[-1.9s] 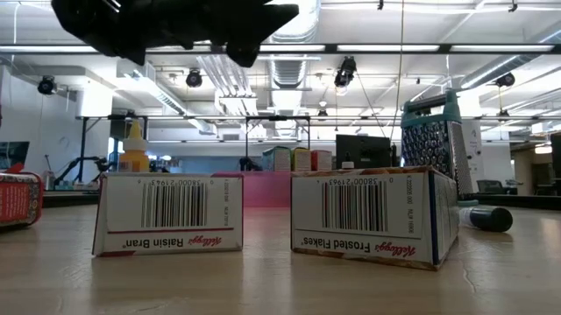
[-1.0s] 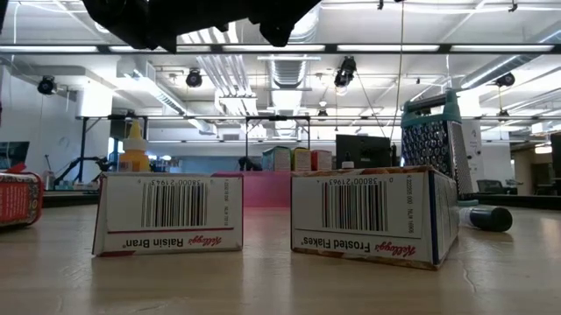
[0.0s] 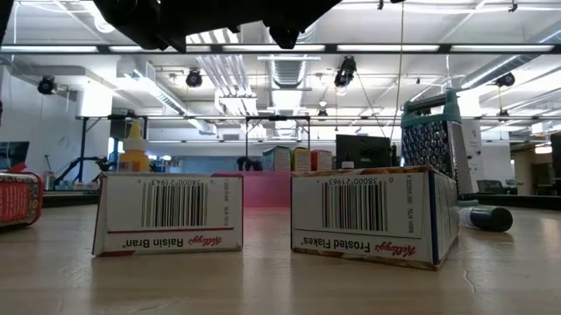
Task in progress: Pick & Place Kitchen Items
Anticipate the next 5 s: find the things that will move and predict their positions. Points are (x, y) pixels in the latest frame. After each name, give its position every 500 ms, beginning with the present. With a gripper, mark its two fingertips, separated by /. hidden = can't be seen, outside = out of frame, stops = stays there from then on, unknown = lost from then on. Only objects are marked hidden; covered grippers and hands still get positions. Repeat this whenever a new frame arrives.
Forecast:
small dark bottle with white nozzle: hidden hidden hidden hidden hidden (308, 66) (304, 72) (301, 76) (303, 73) (307, 69) (312, 72)
robot's left gripper: outside outside outside outside outside (327, 71)/(325, 63) (310, 94)/(306, 86) (306, 98)/(303, 91) (308, 95)/(305, 88) (315, 85)/(312, 77) (315, 85)/(312, 77)
robot's right gripper: outside outside outside outside outside outside (354, 30)/(352, 46) (318, 46)/(320, 58) (312, 57)/(315, 67) (311, 61)/(313, 68) (311, 63)/(312, 66)

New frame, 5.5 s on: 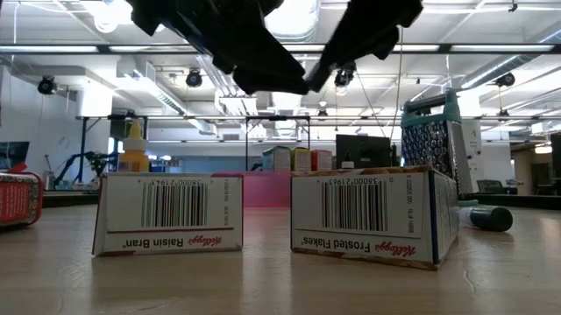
small dark bottle with white nozzle: (318, 77) (380, 93) (373, 121) (370, 136) (365, 158) hidden hidden hidden hidden hidden hidden
robot's left gripper: (304, 90)/(299, 74) (249, 87)/(257, 84) (225, 69)/(231, 61) (224, 67)/(231, 58) (224, 67)/(231, 58) (227, 59)/(234, 50) (229, 51)/(236, 42) stops
robot's right gripper: (325, 65)/(325, 69) (381, 86)/(381, 89) (371, 119)/(374, 120) (368, 131)/(372, 131) (364, 162)/(367, 162) (356, 175)/(359, 175) (357, 187)/(360, 186) (354, 189)/(357, 189) stops

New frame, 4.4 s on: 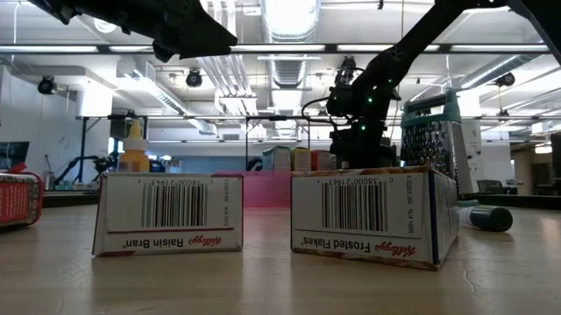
small dark bottle with white nozzle: (484, 218) (484, 218) (484, 218) (484, 218) (484, 218) (484, 218) (484, 218) (484, 218) (487, 218) (493, 218) (500, 219)
robot's left gripper: (229, 51)/(236, 42) (229, 51)/(236, 42) (230, 51)/(236, 43) (229, 52)/(235, 44) (228, 54)/(235, 47) (226, 60)/(233, 53) (228, 62)/(233, 52) (223, 75)/(228, 64) stops
robot's right gripper: (354, 189)/(358, 189) (353, 190)/(359, 189) (354, 175)/(361, 175) (355, 146)/(360, 146) (348, 104)/(353, 107) (400, 82)/(411, 87) (463, 115)/(478, 118) (459, 164)/(487, 171) (453, 180)/(477, 188) (458, 227)/(485, 229) (475, 226)/(495, 226)

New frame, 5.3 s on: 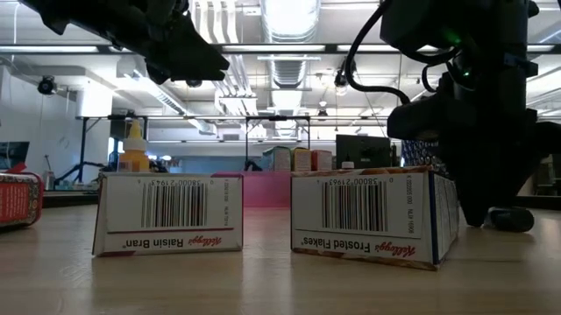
small dark bottle with white nozzle: (507, 219) (545, 219) (552, 220) (550, 220) (549, 220) (549, 220) (547, 220) (545, 220) (505, 175) (445, 108) hidden
robot's left gripper: (223, 76)/(227, 66) (223, 76)/(227, 66) (223, 77)/(227, 66) (222, 77)/(227, 66) (222, 77)/(227, 66) (222, 77)/(227, 66) (222, 77)/(227, 66) (222, 77)/(227, 66) (222, 78)/(227, 67) (235, 67)/(239, 53) (274, 7)/outside
robot's right gripper: (488, 228)/(501, 228) (493, 228)/(495, 228) (456, 200)/(456, 203) (509, 171)/(488, 173) (538, 197)/(509, 193) outside/(535, 226) outside/(537, 232) (552, 236)/(540, 233) (519, 203)/(511, 203) (342, 4)/(341, 13) outside

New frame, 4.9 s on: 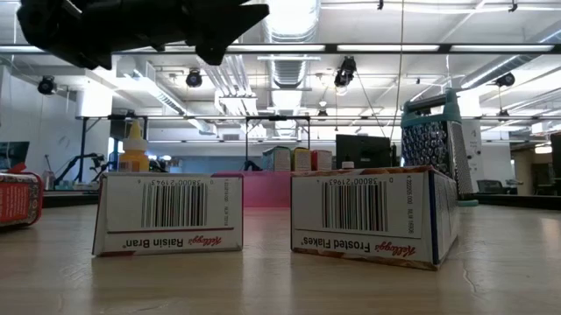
small dark bottle with white nozzle: hidden hidden hidden hidden hidden hidden (209, 74) (206, 82) (203, 85) (205, 81) (210, 76)
robot's left gripper: (269, 10)/outside outside outside outside outside outside (229, 67)/(222, 57) (216, 101)/(209, 91) (212, 103)/(204, 92) (215, 98)/(208, 87) (223, 88)/(216, 77)
robot's right gripper: outside outside outside outside outside outside outside/(299, 4) (264, 7)/(270, 34) (229, 50)/(241, 69) (221, 57)/(231, 73) (222, 61)/(231, 74)

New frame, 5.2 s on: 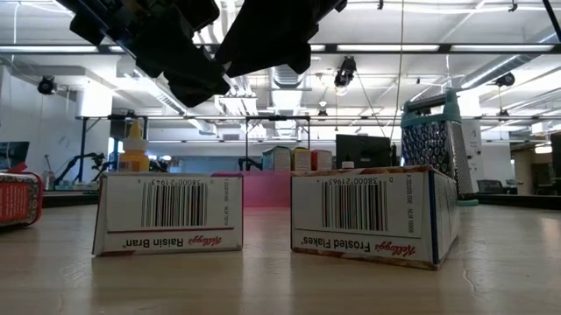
small dark bottle with white nozzle: (211, 74) (214, 72) (217, 70) (219, 68) (240, 82) (299, 112) (345, 136) (355, 155) (361, 166) hidden hidden
robot's left gripper: (223, 88)/(216, 78) (222, 88)/(215, 78) (228, 81)/(220, 71) (228, 81)/(221, 71) (232, 86)/(217, 67) (232, 85)/(231, 71) (235, 75)/(236, 61) (235, 73)/(236, 60) (238, 68)/(239, 54) (240, 64)/(241, 51) (241, 63)/(242, 49)
robot's right gripper: (221, 61)/(229, 73) (214, 52)/(224, 69) (217, 55)/(224, 68) (219, 59)/(223, 65) (222, 62)/(225, 68) (315, 112)/(317, 114) (351, 135)/(354, 136) (357, 157)/(361, 157) (361, 171)/(365, 171) (358, 172)/(362, 172) (358, 169)/(361, 170)

